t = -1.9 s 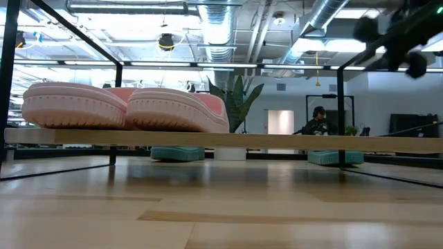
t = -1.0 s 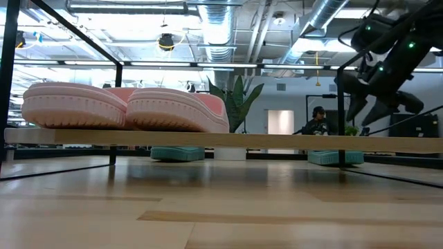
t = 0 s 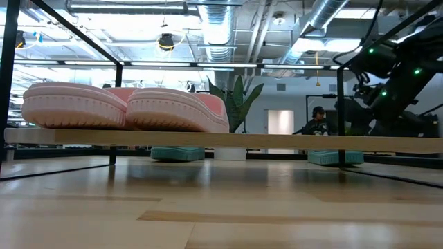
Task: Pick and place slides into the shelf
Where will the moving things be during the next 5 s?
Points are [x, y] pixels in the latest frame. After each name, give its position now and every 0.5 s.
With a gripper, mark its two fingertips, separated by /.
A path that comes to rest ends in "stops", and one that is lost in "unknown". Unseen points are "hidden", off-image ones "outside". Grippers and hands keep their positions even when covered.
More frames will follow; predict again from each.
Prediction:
green slide sandal: [336, 153] [337, 152] [341, 149] [345, 147] [345, 126] [343, 95] [340, 62] [330, 42] [324, 23] [318, 19] [313, 16]
robot's right gripper: [349, 145]/[363, 147] [341, 158]/[352, 159] [343, 157]/[343, 157] [352, 144]/[352, 144] [352, 121]/[352, 121] [346, 87]/[346, 87] [345, 55]/[345, 55] [336, 38]/[336, 38] [328, 17]/[328, 17] [320, 5]/[320, 5] [316, 7]/[316, 7]

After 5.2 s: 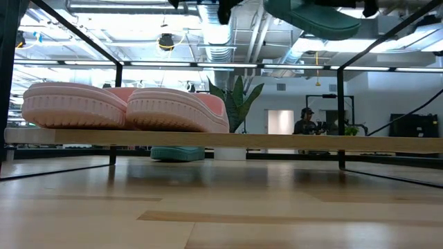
green slide sandal: [311, 15] [308, 12] [305, 9] [302, 8] [299, 9] [297, 10] [294, 14] [291, 17] [286, 21] [274, 29] [259, 40]
robot's left gripper: outside outside outside outside outside outside outside outside outside [254, 7]/[254, 6] [248, 14]/[249, 12]
robot's right gripper: [316, 4]/[316, 4] outside outside outside outside outside outside/[310, 0] outside/[310, 3] outside/[318, 5] [353, 26]/[356, 30] [368, 31]/[373, 34]

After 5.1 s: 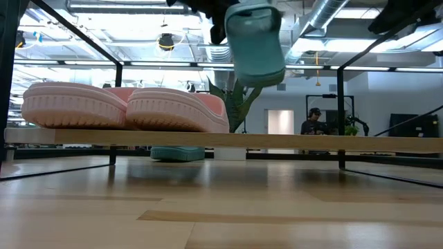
green slide sandal: [255, 43] [261, 37] [273, 53] [285, 72] [281, 83] [275, 92] [271, 100] [267, 103] [267, 106] [268, 108] [269, 110]
robot's left gripper: [249, 15]/[249, 13] [258, 13]/[258, 11] [276, 22]/[276, 19] [279, 38]/[279, 35] [274, 60]/[274, 58] [272, 79]/[273, 76] [265, 93]/[265, 90] [260, 102]/[261, 97] [254, 112]/[257, 101] [249, 119]/[254, 105] [251, 119]/[255, 106]
robot's right gripper: [369, 32]/[374, 35] [370, 34]/[375, 36] [374, 40]/[379, 42] [376, 42]/[380, 43] [380, 45]/[384, 47] stops

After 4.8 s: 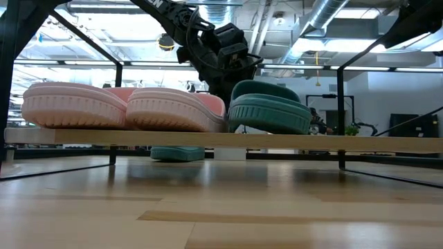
robot's left gripper: [249, 120]/[253, 107] [252, 119]/[256, 106] [242, 128]/[247, 120] [242, 103]/[246, 93] [206, 49]/[208, 38] [166, 84]/[169, 79] [169, 86]/[171, 91] [173, 116]/[174, 120] [178, 118]/[179, 118] [164, 129]/[164, 133] [168, 134]/[168, 139]
robot's right gripper: [382, 46]/[385, 49] [382, 46]/[385, 49] [382, 46]/[385, 49] [380, 45]/[384, 48] [372, 38]/[377, 41] [366, 31]/[371, 35] [366, 31]/[371, 36] [367, 32]/[372, 36] [368, 34]/[373, 38] stops

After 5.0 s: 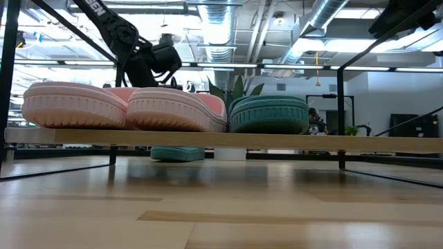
green slide sandal: [178, 149] [178, 149] [178, 149] [168, 145] [169, 136] [155, 104] [156, 70] [181, 35] [211, 10] [228, 6] [240, 3]
robot's left gripper: [168, 134]/[168, 139] [173, 133]/[174, 139] [171, 145]/[171, 151] [172, 147]/[172, 147] [169, 134]/[169, 134] [160, 108]/[160, 108] [155, 68]/[155, 68] [174, 26]/[174, 26] [223, 6]/[223, 6] outside outside
robot's right gripper: [369, 35]/[374, 39] [369, 35]/[374, 39] [369, 35]/[374, 39] [369, 34]/[374, 39] [369, 35]/[374, 38] [369, 35]/[373, 39] [363, 27]/[369, 32] [351, 2]/[357, 11] outside outside outside

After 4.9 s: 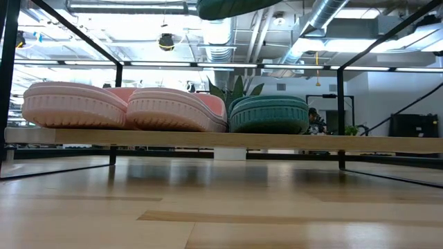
green slide sandal: [239, 3] [240, 4] [239, 6] [243, 4] [272, 13] [301, 15] [303, 10] [292, 8] [289, 8] [316, 19] [343, 29]
robot's right gripper: outside outside outside outside/[292, 0] [312, 17]/[313, 19] outside outside [294, 1]/[294, 4] [284, 1]/[284, 3] [297, 18]/[297, 21] [303, 21]/[303, 24]

